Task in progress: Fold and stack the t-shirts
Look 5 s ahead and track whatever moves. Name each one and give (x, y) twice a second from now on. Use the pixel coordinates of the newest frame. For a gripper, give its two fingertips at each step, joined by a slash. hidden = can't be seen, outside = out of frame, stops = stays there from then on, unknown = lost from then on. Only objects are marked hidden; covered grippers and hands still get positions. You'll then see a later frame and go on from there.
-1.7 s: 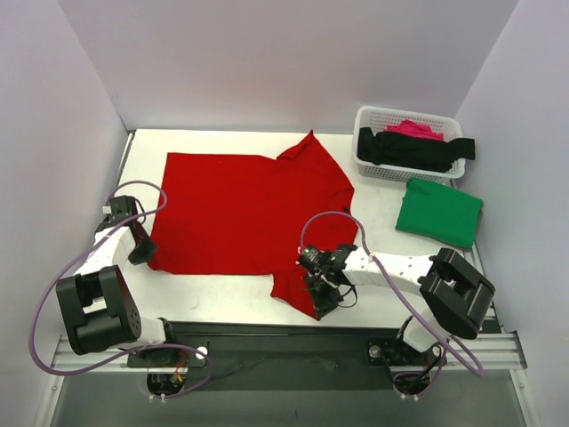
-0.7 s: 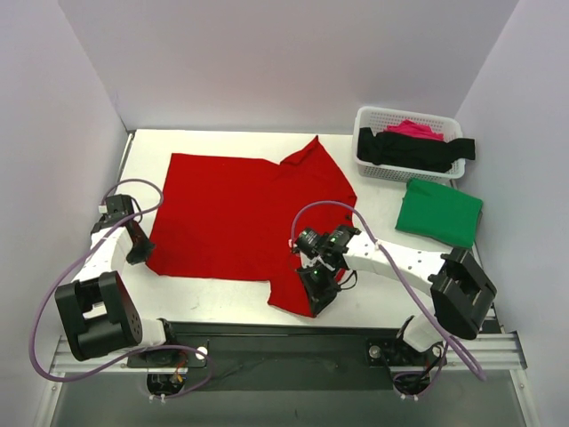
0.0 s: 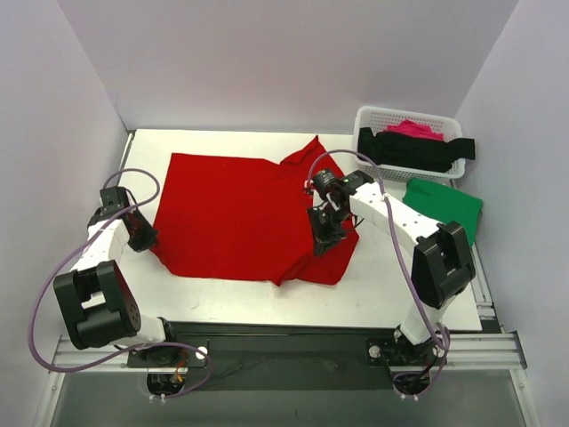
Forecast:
red t-shirt: (256, 217) (257, 211) (259, 205) (260, 201) stops
robot's left gripper: (157, 244)/(157, 243) (153, 233)/(154, 233) (152, 220)/(153, 220) (151, 207)/(152, 207) (154, 200)/(154, 199) (157, 193)/(157, 193) (156, 196)/(165, 184) (149, 216)/(160, 205) (153, 231)/(163, 221) (156, 229)/(165, 220) (162, 221)/(164, 220)
robot's right gripper: (317, 254)/(317, 254) (320, 220)/(321, 220) (328, 203)/(328, 203) (329, 195)/(330, 195) (334, 193)/(335, 193) (332, 191)/(332, 191) (323, 177)/(342, 182) (336, 216)/(349, 219) (338, 240)/(348, 242) (338, 242)/(346, 244) (341, 247)/(346, 248)

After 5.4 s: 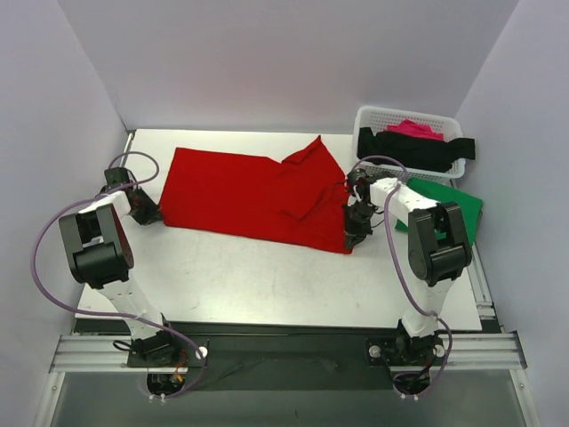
red t-shirt: (260, 196) (260, 197) (258, 209) (256, 224) (253, 236) (252, 239) stops
robot's left gripper: (162, 219)/(163, 217) (160, 219)/(161, 218) (156, 230)/(158, 229) (151, 247)/(153, 246) (141, 268)/(146, 264) (130, 254)/(149, 242) (182, 241)/(201, 234) (187, 252)/(205, 245) stops
robot's right gripper: (347, 248)/(347, 248) (350, 249)/(350, 249) (350, 257)/(350, 257) (350, 283)/(350, 283) (349, 292)/(355, 291) (333, 266)/(349, 264) (303, 263)/(317, 261) (294, 263)/(307, 260) (287, 255)/(301, 252) (286, 237)/(300, 236) (285, 223)/(299, 225)

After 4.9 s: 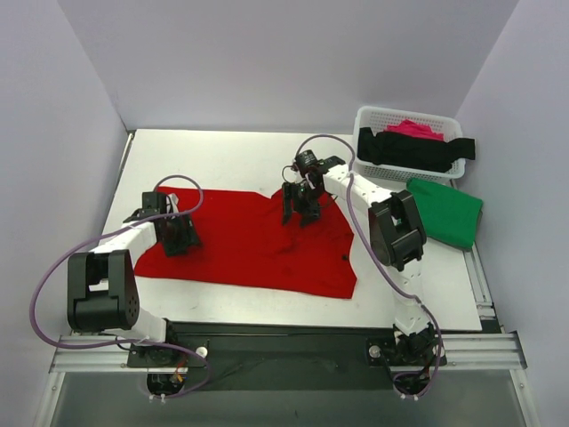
red t-shirt: (250, 239) (249, 239) (249, 239) (249, 239) (249, 239) (248, 239) (248, 240) (247, 240) (246, 241) (247, 247) (252, 256)
robot's left gripper: (185, 253)/(202, 245) (183, 253)/(200, 245) (183, 253)/(200, 245) (183, 253)/(200, 245) (183, 253)/(200, 245) (183, 253)/(200, 245) (182, 255)/(199, 246) (177, 245)/(195, 235) (181, 254)/(199, 244) (180, 265)/(197, 253) (185, 275)/(202, 262)
robot's right gripper: (284, 224)/(298, 226) (301, 236)/(316, 237) (291, 250)/(305, 248) (284, 241)/(298, 240) (284, 239)/(298, 237) (280, 234)/(295, 233) (279, 233)/(296, 231) (302, 219)/(321, 220) (306, 245)/(324, 246) (309, 251)/(326, 253) (316, 263)/(333, 266)

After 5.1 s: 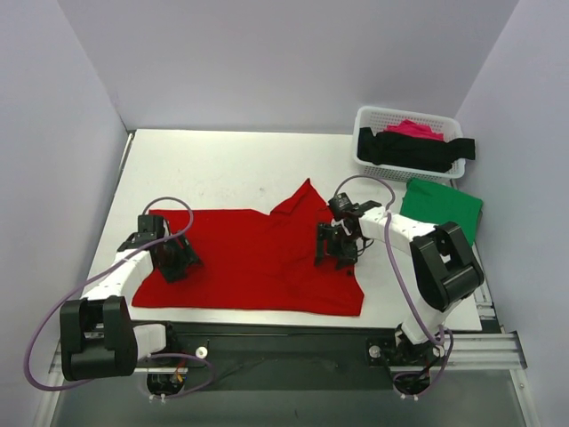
robot's left gripper: (186, 276)/(203, 263) (179, 237)/(197, 224) (168, 223)/(185, 212) (164, 223)/(181, 210) (162, 223)/(179, 211) (164, 228)/(181, 216) (164, 226)/(181, 216) (152, 209)/(167, 201) (147, 210)/(161, 203) (151, 211)/(158, 208) (154, 209)/(154, 209)
robot's right gripper: (317, 265)/(335, 268) (315, 241)/(333, 245) (302, 196)/(319, 199) (310, 182)/(324, 186) (306, 181)/(316, 184) (307, 183)/(307, 183) (312, 190)/(312, 190) (314, 188)/(314, 188) stops

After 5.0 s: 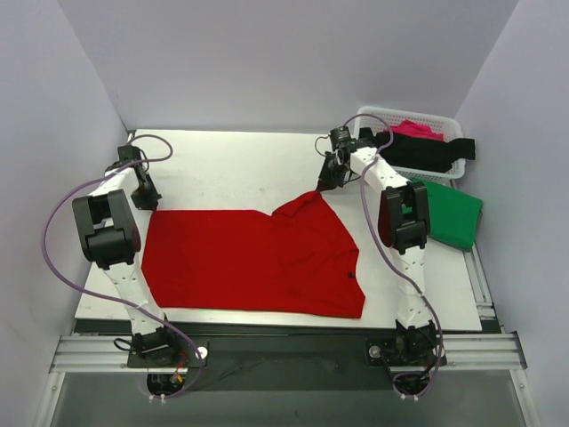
red t-shirt: (254, 260) (261, 252) (269, 234) (268, 237) (266, 245) (266, 250) stops
robot's left gripper: (154, 209)/(155, 209) (181, 195)/(181, 195) (180, 179)/(181, 178) (176, 192)/(176, 192) (168, 201)/(169, 201) (165, 208)/(166, 208) (162, 213)/(162, 213) (152, 227)/(166, 220) (185, 215)/(198, 210) (190, 220)/(203, 215) (191, 220)/(204, 215)
robot's right gripper: (319, 188)/(319, 188) (327, 172)/(327, 172) (338, 156)/(338, 156) (342, 174)/(342, 174) (341, 208)/(341, 208) (344, 227)/(344, 227) (342, 237)/(342, 237) (341, 245)/(341, 245) (344, 248)/(344, 248) (348, 246)/(348, 246) (325, 222)/(338, 222)

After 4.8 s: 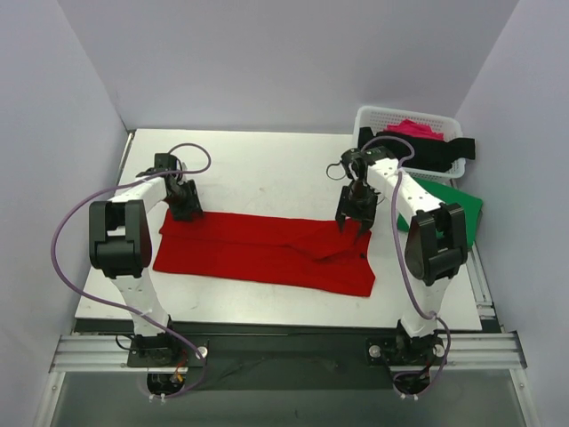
robot's right gripper: (343, 232)/(355, 235) (299, 235)/(307, 233) (301, 257)/(308, 256) (308, 257)/(316, 256) (309, 259)/(315, 257) (312, 259)/(312, 259) (301, 258)/(301, 258) (297, 267)/(298, 267) (293, 257)/(300, 258) (339, 224)/(350, 228) (355, 221)/(366, 225)

